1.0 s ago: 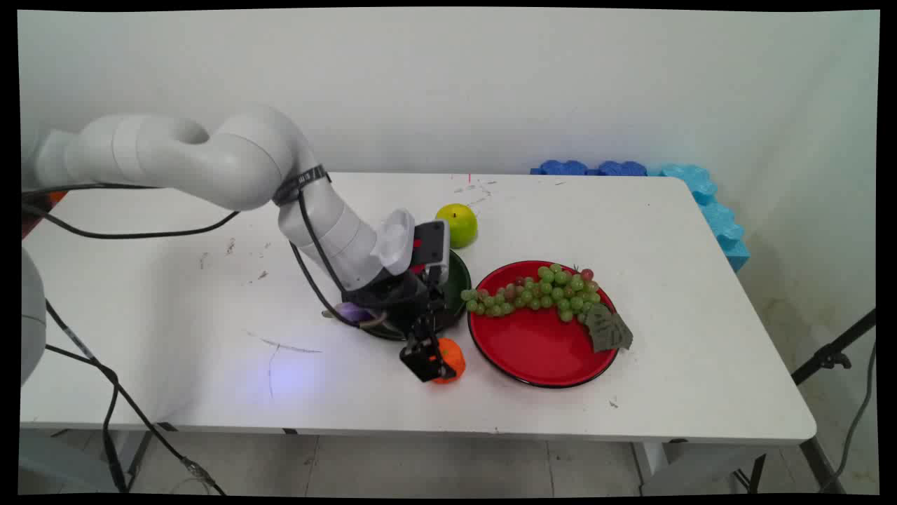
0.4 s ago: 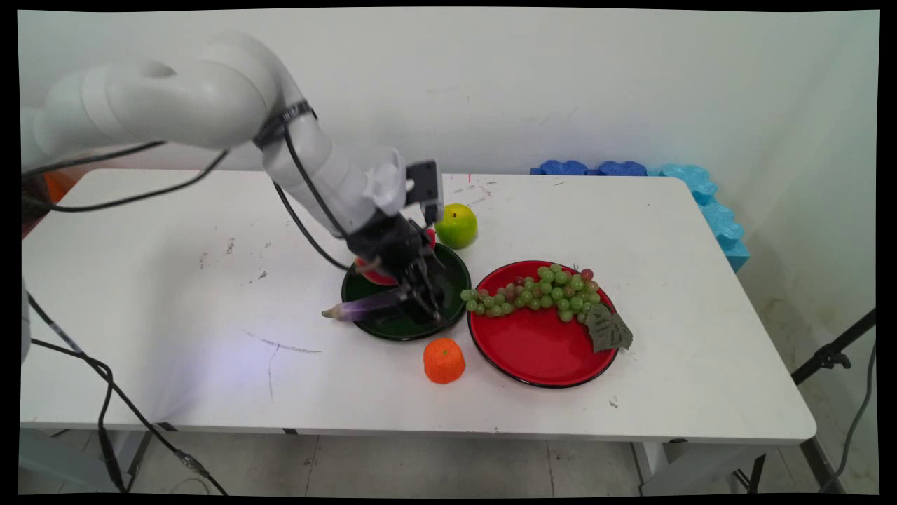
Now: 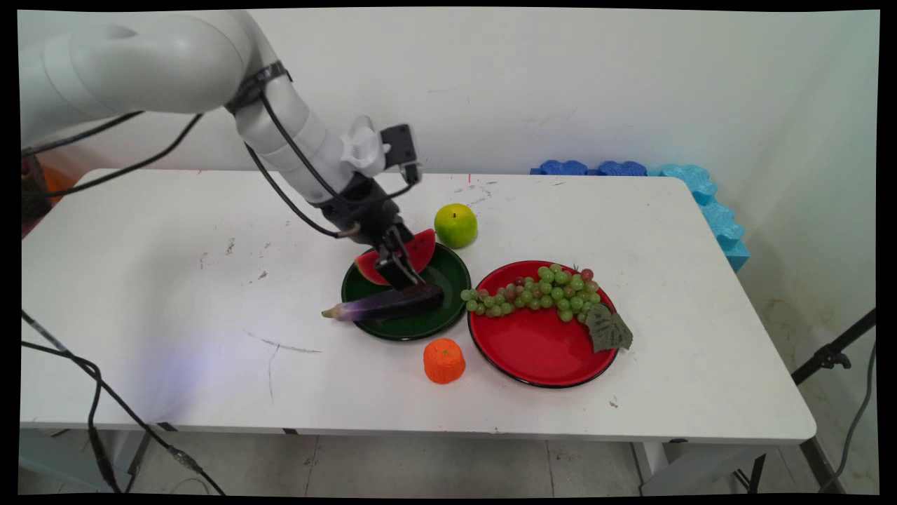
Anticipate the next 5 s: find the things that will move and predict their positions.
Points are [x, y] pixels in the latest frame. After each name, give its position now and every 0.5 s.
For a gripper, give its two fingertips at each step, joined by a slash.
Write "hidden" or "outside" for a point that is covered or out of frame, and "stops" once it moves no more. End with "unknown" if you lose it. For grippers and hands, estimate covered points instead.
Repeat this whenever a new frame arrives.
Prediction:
purple eggplant: [390, 302] [390, 302] [390, 301] [390, 300] [397, 287] [409, 278] [418, 296] [412, 340] [412, 371] [413, 385] [412, 391]
black robot gripper: [416, 289]/[412, 251] [386, 294]/[382, 258] [374, 307]/[371, 275] [371, 312]/[368, 289] [378, 302]/[375, 284] [387, 292]/[386, 272] [388, 307]/[391, 283] [383, 348]/[389, 324] [383, 378]/[390, 353] [386, 391]/[394, 366] [387, 404]/[404, 361]

